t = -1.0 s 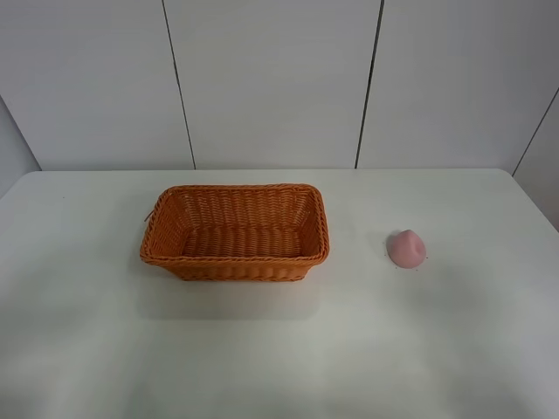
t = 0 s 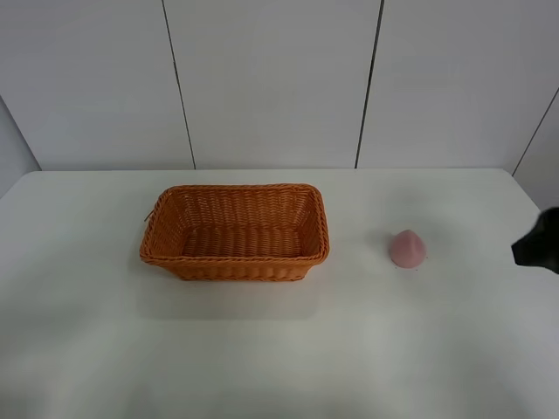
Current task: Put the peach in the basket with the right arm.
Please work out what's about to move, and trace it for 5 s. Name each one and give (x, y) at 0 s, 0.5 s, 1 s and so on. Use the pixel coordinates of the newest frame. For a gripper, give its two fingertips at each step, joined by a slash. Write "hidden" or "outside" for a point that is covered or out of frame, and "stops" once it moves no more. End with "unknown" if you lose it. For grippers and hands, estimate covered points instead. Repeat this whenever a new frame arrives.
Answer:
pink peach: (407, 249) (407, 249) (407, 249) (407, 249) (407, 249) (408, 249) (415, 217) (416, 153) (391, 142) (297, 166) (252, 211)
black robot gripper: outside (412, 197)/(469, 194) (400, 205)/(456, 201) (390, 235)/(442, 232) (385, 251)/(435, 248) (397, 253)/(424, 247) (408, 220)/(427, 212) (409, 157)/(427, 148) (384, 146)/(404, 137) (290, 168)/(306, 156) (245, 211)/(259, 203)

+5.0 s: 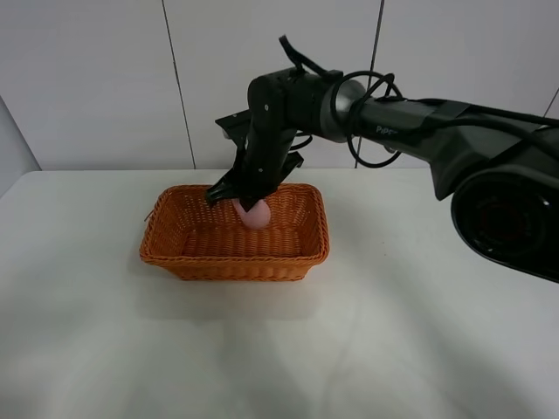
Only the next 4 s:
pink peach: (252, 211) (248, 229) (245, 233) stops
black robot gripper: (245, 211)/(259, 203) (229, 229)/(265, 213) (217, 190)/(266, 166) (223, 158)/(275, 136) (331, 126)/(383, 117) (396, 127)/(449, 122) (435, 172)/(498, 164) (474, 218)/(547, 206) outside

